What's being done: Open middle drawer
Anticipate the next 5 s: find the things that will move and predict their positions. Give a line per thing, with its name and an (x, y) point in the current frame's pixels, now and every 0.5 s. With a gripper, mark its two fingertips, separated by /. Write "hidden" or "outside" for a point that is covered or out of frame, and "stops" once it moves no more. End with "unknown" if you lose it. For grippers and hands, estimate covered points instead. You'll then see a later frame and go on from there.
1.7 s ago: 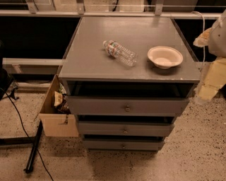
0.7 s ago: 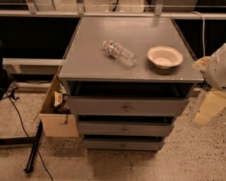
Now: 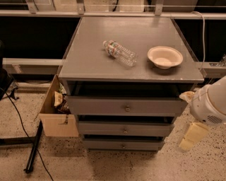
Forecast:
robot gripper: (180, 97)/(181, 151) (177, 101)/(178, 154) (175, 106)/(175, 156) (172, 111)/(172, 160) (168, 117)/(169, 164) (164, 123)/(166, 168) (161, 127)/(165, 170) (161, 129)/(165, 169) (163, 129)/(165, 165) (163, 129)/(164, 165) (162, 128)/(164, 164)

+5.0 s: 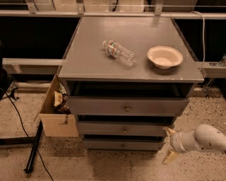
robot gripper: (162, 128)/(164, 164) (159, 126)/(161, 161) (156, 124)/(158, 159) (153, 122)/(155, 156) (151, 119)/(154, 153) (151, 118)/(153, 151) (151, 117)/(153, 150) (151, 117)/(152, 150) (150, 117)/(151, 150) (151, 118)/(152, 151) (153, 120)/(153, 152)

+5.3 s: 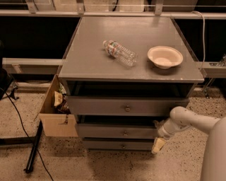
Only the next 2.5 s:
gray drawer with round knob: (125, 129) (125, 130) (125, 131) (125, 133) (125, 135) (125, 137)
robot gripper: (154, 121)/(153, 153) (155, 123)/(154, 155) (156, 125)/(156, 156) (157, 128)/(159, 159) (159, 132)/(161, 163) (160, 134)/(164, 165)

